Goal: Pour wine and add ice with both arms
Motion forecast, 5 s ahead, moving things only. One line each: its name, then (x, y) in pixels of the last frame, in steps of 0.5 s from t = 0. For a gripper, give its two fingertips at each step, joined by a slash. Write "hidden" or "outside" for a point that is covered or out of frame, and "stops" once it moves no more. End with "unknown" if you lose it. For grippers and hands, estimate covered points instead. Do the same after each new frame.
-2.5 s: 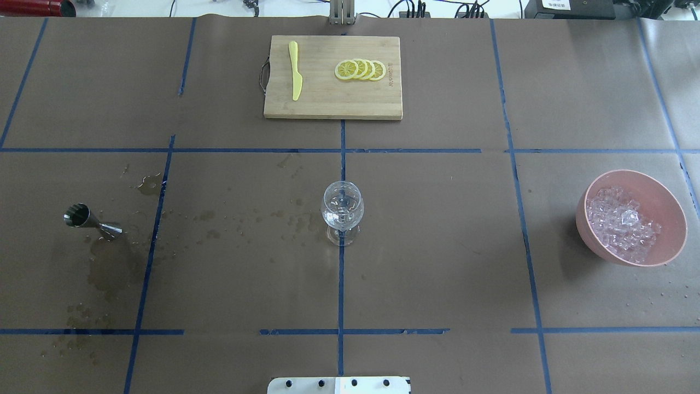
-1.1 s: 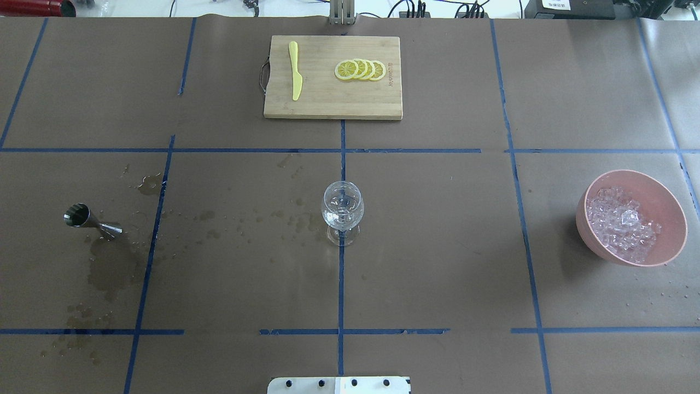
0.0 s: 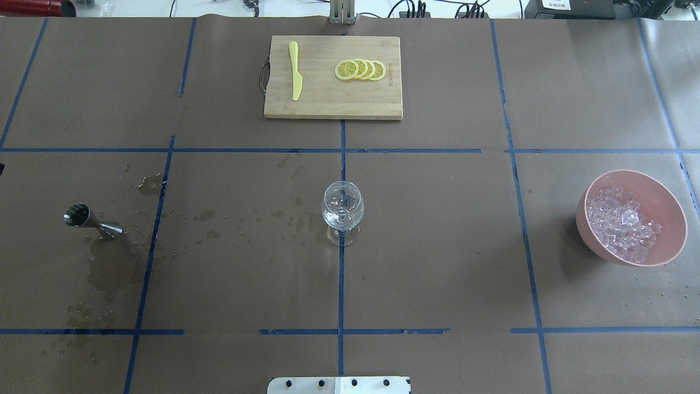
steel jigger: (93, 222) (93, 222) (93, 222) (93, 222) (93, 222) (93, 222) (93, 222) (93, 222) (93, 222) (92, 216) (109, 206)
robot's left gripper: outside/(2, 168) outside/(8, 213) outside/(25, 238) (37, 246)/(71, 261) (55, 239)/(92, 249) (68, 227)/(106, 234) (71, 219)/(107, 224) (79, 219)/(112, 223) (92, 217)/(110, 220) (100, 211)/(109, 213) (133, 198)/(143, 201)

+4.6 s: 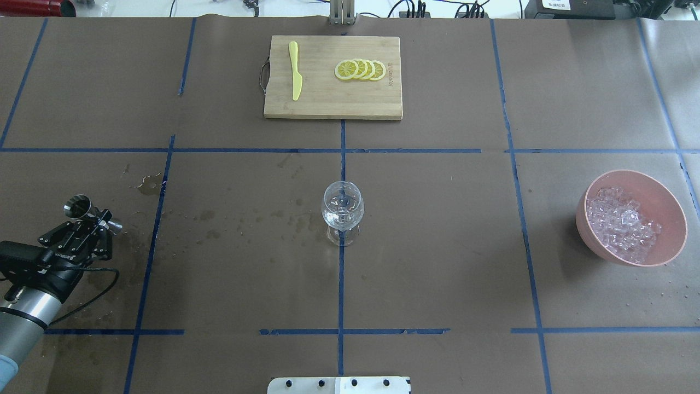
steel jigger: (92, 216) (122, 204) (221, 191) (260, 190) (280, 190) (295, 189) (306, 186) (303, 182) (300, 178) (298, 170) (302, 166)
robot's left gripper: (102, 210)/(111, 212) (144, 196)/(153, 199) (232, 188)/(242, 192) (272, 187)/(281, 192) (283, 188)/(293, 194) (294, 183)/(303, 190) (301, 181)/(308, 189) (296, 172)/(302, 180) (299, 167)/(303, 176) (297, 158)/(298, 167) (300, 157)/(299, 166)

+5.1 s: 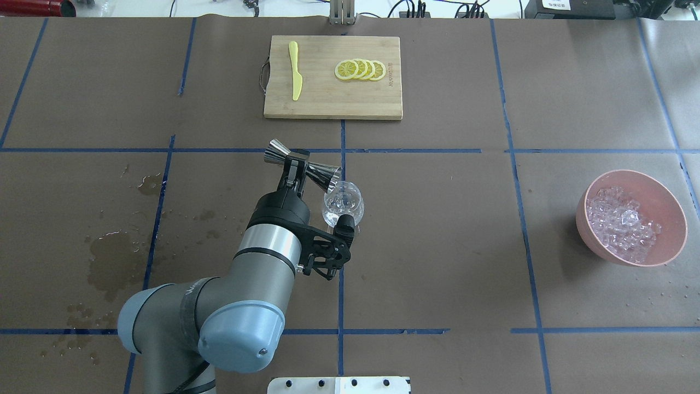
steel jigger: (303, 165) (301, 161) (282, 160) (164, 182) (100, 200) (109, 207) (115, 215) (118, 219) (119, 225) stops
robot's left gripper: (302, 156)/(300, 165) (303, 149)/(303, 158) (256, 153)/(264, 162) (165, 175)/(175, 181) (108, 195)/(117, 198) (117, 202)/(125, 204) (124, 211)/(132, 214) (128, 216)/(136, 220) (125, 219)/(143, 226) (113, 221)/(147, 235) (109, 222)/(144, 237)

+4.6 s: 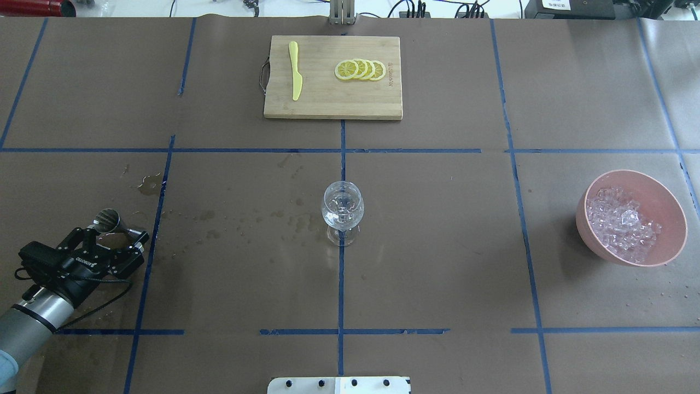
robot's left gripper: (112, 221)/(147, 235) (107, 222)/(142, 238) (91, 235)/(125, 255) (63, 250)/(94, 274) (25, 230)/(57, 252) outside/(12, 215) outside outside outside stops
robot's right gripper: outside outside outside outside outside outside (697, 121)/outside (665, 144)/(699, 145) (648, 189)/(685, 196) (627, 211)/(667, 221) (615, 217)/(655, 227)

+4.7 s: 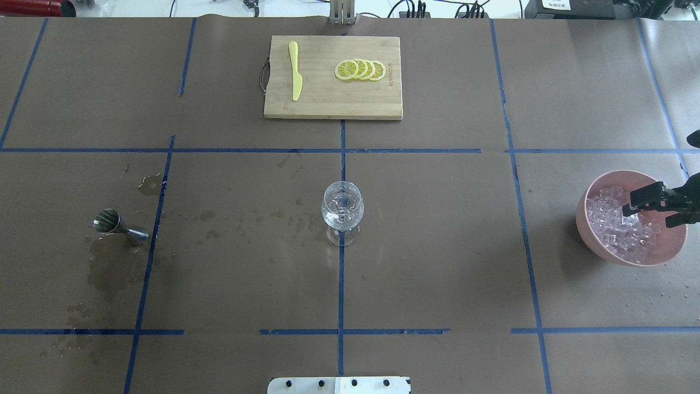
clear ice cube: (629, 218) (629, 218) (629, 218) (630, 208) (566, 170) (452, 161) (376, 178) (330, 190) (332, 191) (341, 204) (342, 206)
robot's right gripper: (621, 215)/(661, 225) (610, 216)/(648, 225) (609, 215)/(636, 221) (619, 211)/(629, 213) (577, 157)/(586, 162) (400, 161)/(410, 169) (323, 181)/(333, 189) (323, 185)/(333, 194) (326, 185)/(340, 196) (321, 165)/(362, 198) (418, 140)/(460, 172)

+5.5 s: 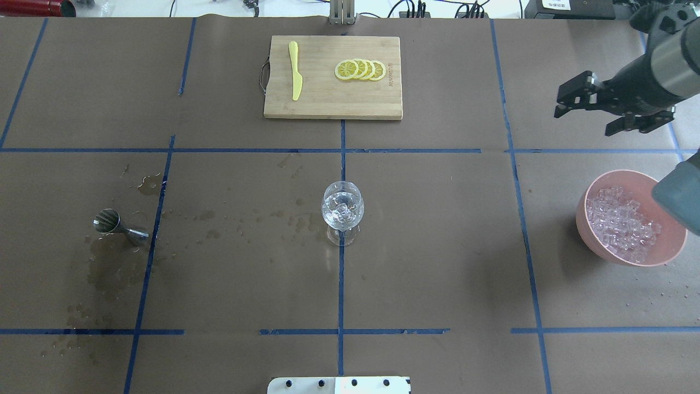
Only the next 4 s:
robot's right gripper: (558, 118)/(604, 134) (682, 131)/outside outside outside outside outside outside outside outside

